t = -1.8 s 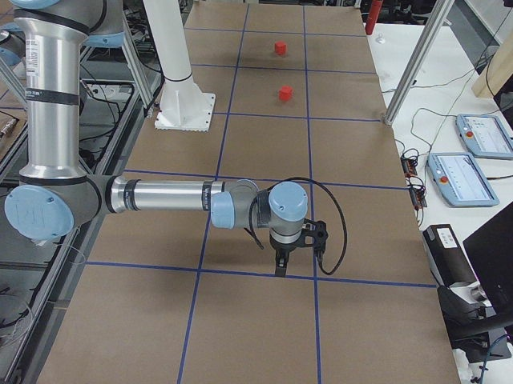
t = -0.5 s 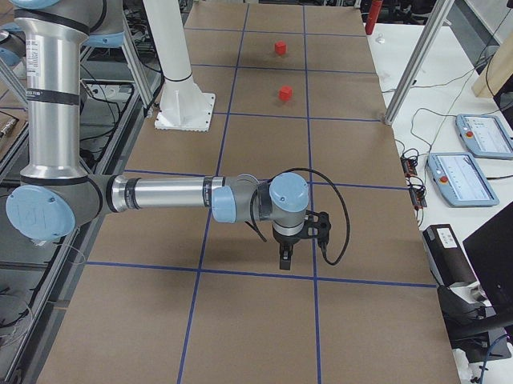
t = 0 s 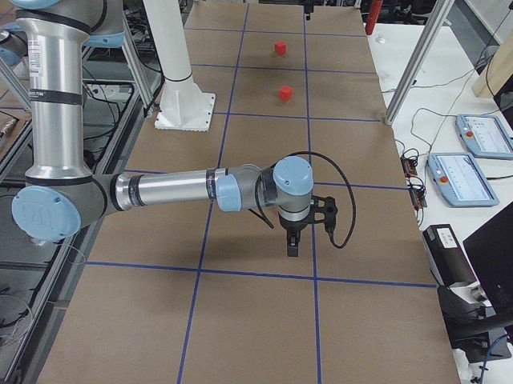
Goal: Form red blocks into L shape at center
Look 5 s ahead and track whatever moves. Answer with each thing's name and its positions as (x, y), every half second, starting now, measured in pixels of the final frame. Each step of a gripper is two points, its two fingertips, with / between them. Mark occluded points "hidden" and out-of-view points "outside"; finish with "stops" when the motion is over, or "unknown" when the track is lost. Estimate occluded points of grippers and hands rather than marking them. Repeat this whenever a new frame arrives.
red cube: (285, 94) (285, 94) (285, 94) (285, 94) (285, 94) (285, 94) (286, 93) (290, 91) (294, 91) (297, 99) (300, 108)
robot's left gripper: (311, 14)/(307, 21) (305, 38)/(304, 44) (292, 67)/(289, 74) (285, 81)/(281, 90) (286, 84)/(282, 93) (286, 86)/(282, 95) (287, 88)/(283, 97) (286, 92)/(284, 97) (295, 89)/(294, 95) (304, 99)/(304, 105) (302, 107)/(302, 113)

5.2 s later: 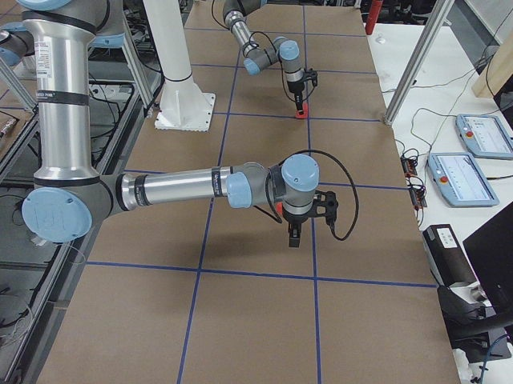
robot's left gripper: (301, 109)/(301, 115) (300, 110)/(300, 116) (300, 110)/(300, 116) (299, 110)/(299, 116) (299, 110)/(299, 116) (298, 107)/(298, 117) (303, 97)/(303, 107) (300, 64)/(300, 74) stops
robot's right gripper: (294, 215)/(294, 242) (294, 215)/(293, 242) (294, 215)/(293, 242) (294, 215)/(293, 242) (294, 215)/(293, 242) (294, 215)/(294, 242) (304, 195)/(306, 221) (302, 170)/(309, 191) (295, 175)/(307, 192) (289, 182)/(302, 198) (286, 188)/(299, 204)

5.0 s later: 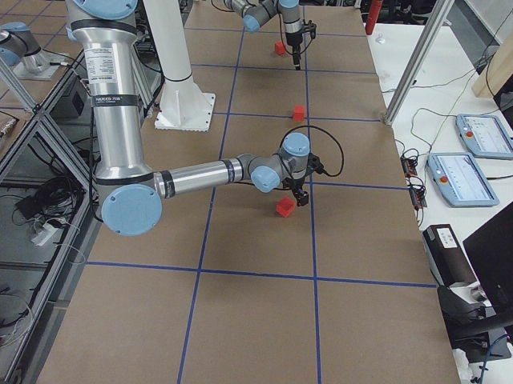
red cube: (285, 206) (285, 206) (284, 206) (284, 207) (287, 178) (291, 150) (294, 121) (289, 114) (283, 107) (280, 104) (281, 108)
robot's left gripper: (299, 61)/(298, 71) (299, 62)/(298, 71) (299, 62)/(298, 71) (299, 62)/(298, 72) (299, 62)/(298, 72) (299, 56)/(297, 66) (304, 38)/(300, 48) (305, 25)/(301, 35) stops
robot's right gripper: (286, 188)/(299, 204) (282, 194)/(294, 210) (276, 199)/(288, 215) (275, 201)/(286, 215) (279, 196)/(286, 205) (288, 164)/(294, 175) (287, 122)/(290, 132) (275, 99)/(275, 107) (275, 100)/(274, 107) (277, 104)/(277, 111) (278, 108)/(278, 114)

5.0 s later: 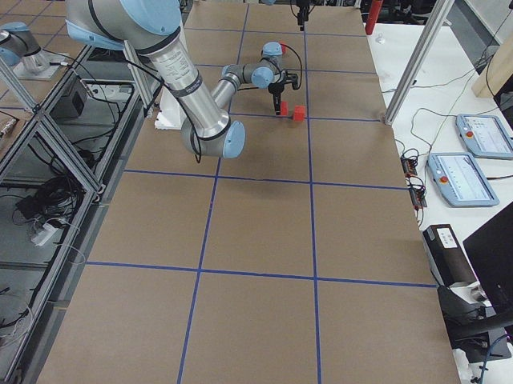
red cube: (281, 108) (284, 110) (287, 111) stops
robot's left gripper: (306, 22)/(301, 31) (306, 22)/(301, 31) (306, 22)/(301, 31) (306, 22)/(301, 31) (306, 22)/(301, 31) (306, 22)/(301, 31) (306, 22)/(301, 31) (306, 22)/(301, 31) (299, 22)/(296, 31) (290, 23)/(293, 31) (284, 33)/(290, 40)
robot's right gripper: (278, 108)/(278, 114) (283, 109)/(283, 115) (284, 111)/(284, 117) (284, 111)/(284, 118) (285, 111)/(285, 118) (286, 111)/(286, 118) (286, 111)/(287, 118) (286, 107)/(287, 119) (291, 101)/(293, 113) (294, 99)/(296, 112) (295, 101)/(297, 114)

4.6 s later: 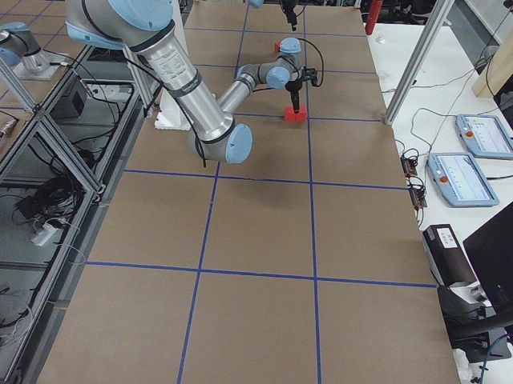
red cube: (280, 48) (280, 48) (280, 48) (281, 47) (287, 43) (295, 43) (308, 50) (307, 62) (302, 76) (303, 85) (308, 89)
robot's left gripper: (289, 24)/(293, 32) (283, 35)/(288, 43) (279, 41)/(285, 49) (279, 43)/(284, 50) (281, 44)/(284, 49) (295, 37)/(299, 41) (307, 44)/(314, 48) (306, 61)/(314, 64) (296, 75)/(305, 78) (297, 86)/(306, 89) (301, 92)/(311, 93)
robot's right gripper: (294, 100)/(296, 113) (295, 102)/(297, 115) (294, 102)/(296, 115) (294, 102)/(297, 115) (295, 101)/(297, 114) (297, 107)/(300, 120) (301, 127)/(305, 142) (297, 150)/(304, 166) (290, 160)/(297, 177) stops

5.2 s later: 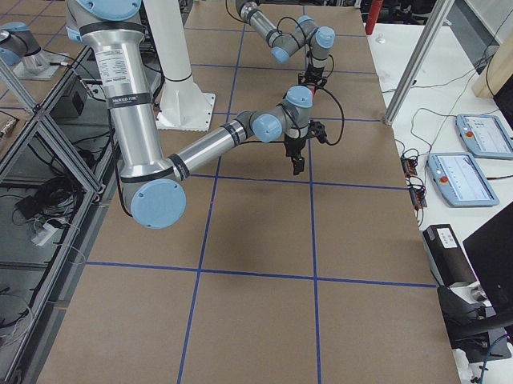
robot's left gripper: (302, 93)/(312, 94) (300, 97)/(310, 97) (295, 100)/(305, 101) stops

